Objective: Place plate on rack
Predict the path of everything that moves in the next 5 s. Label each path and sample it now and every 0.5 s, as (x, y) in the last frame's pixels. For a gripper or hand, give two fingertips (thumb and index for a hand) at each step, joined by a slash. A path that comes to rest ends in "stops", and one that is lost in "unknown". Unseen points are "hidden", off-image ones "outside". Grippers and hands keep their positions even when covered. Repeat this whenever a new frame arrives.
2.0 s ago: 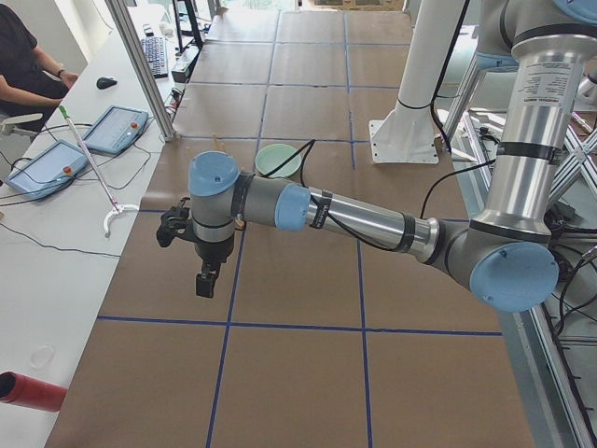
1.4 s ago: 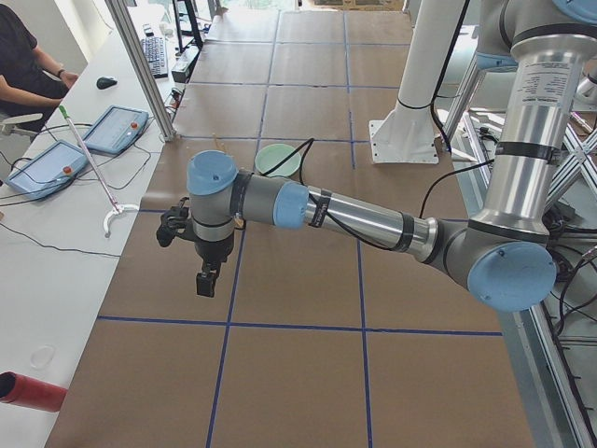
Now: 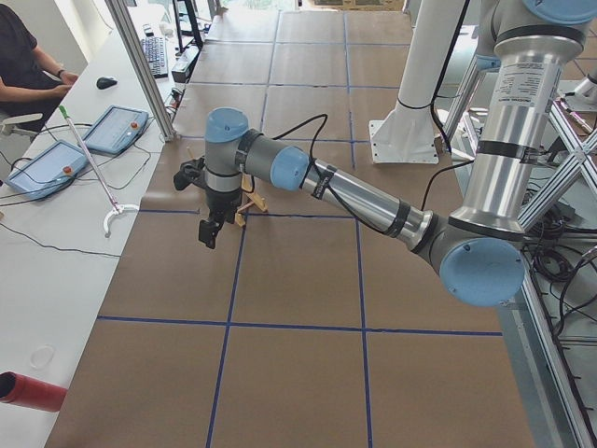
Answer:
human hand on the left: (71, 87)/(75, 91) (72, 82)/(77, 85) (74, 77)/(80, 79) (79, 74)/(85, 73) (87, 73)/(92, 66) (93, 73)/(98, 65) (97, 75)/(103, 71) (102, 76)/(108, 76) stops
robot's left gripper: (211, 248)/(229, 225) (218, 188)/(237, 170) (232, 147)/(247, 129) (264, 122)/(268, 104) (278, 122)/(280, 108) (279, 139)/(281, 126) (275, 148)/(277, 136) (277, 151)/(279, 140) (279, 153)/(280, 144) (281, 150)/(281, 149) (282, 146)/(282, 146)

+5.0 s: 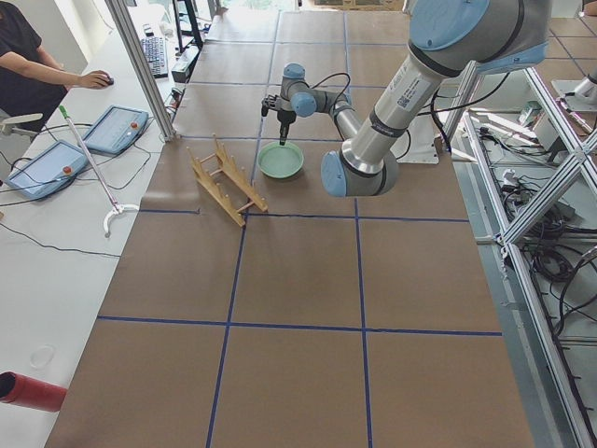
light green plate: (280, 160) (284, 138) (268, 123) (250, 110) (233, 98) (230, 103) (215, 109) (200, 115) (192, 120) (194, 123) (195, 127)
human hand on the left: (104, 77)/(111, 79) (104, 77)/(111, 79) (103, 77)/(110, 79) (102, 77)/(108, 79) (99, 77)/(105, 79) (73, 73)/(80, 76) (69, 82)/(75, 86) (65, 92)/(71, 97) (63, 99)/(68, 103) stops
robot's left gripper: (282, 145)/(282, 145) (285, 121)/(285, 121) (266, 91)/(266, 90) (243, 73)/(243, 72) (237, 71)/(237, 70) (233, 77)/(233, 76) (215, 85)/(215, 84) (199, 90)/(199, 89) (186, 98)/(186, 97) (191, 103)/(191, 102) (193, 105)/(193, 104)

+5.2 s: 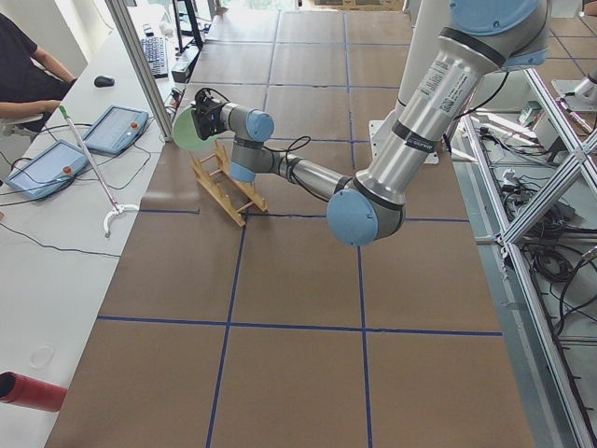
light green plate: (196, 128) (199, 132) (202, 136) (203, 141) (204, 145) stops
robot's left gripper: (194, 106)/(193, 105) (196, 107)/(196, 107) (197, 113)/(197, 113) (198, 120)/(197, 119) (198, 127)/(198, 126) (201, 129)/(200, 127) (207, 139)/(198, 117) (203, 132)/(196, 106) (201, 137)/(203, 110) (183, 170)/(195, 148) (172, 208)/(192, 192)

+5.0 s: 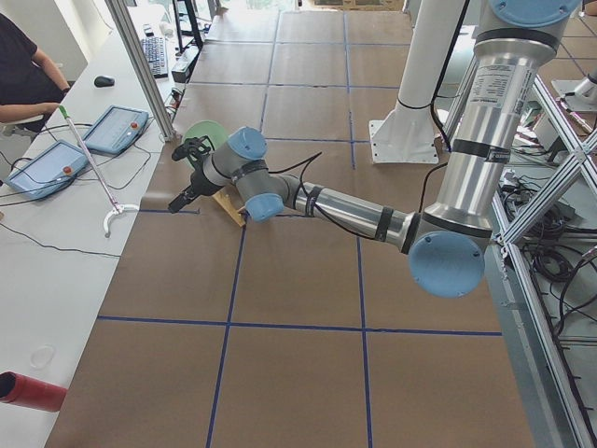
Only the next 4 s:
robot's left gripper: (172, 210)/(192, 195) (180, 244)/(203, 226) (195, 280)/(214, 253) (227, 322)/(236, 288) (251, 332)/(255, 297) (260, 334)/(263, 299) (268, 341)/(270, 305) stops

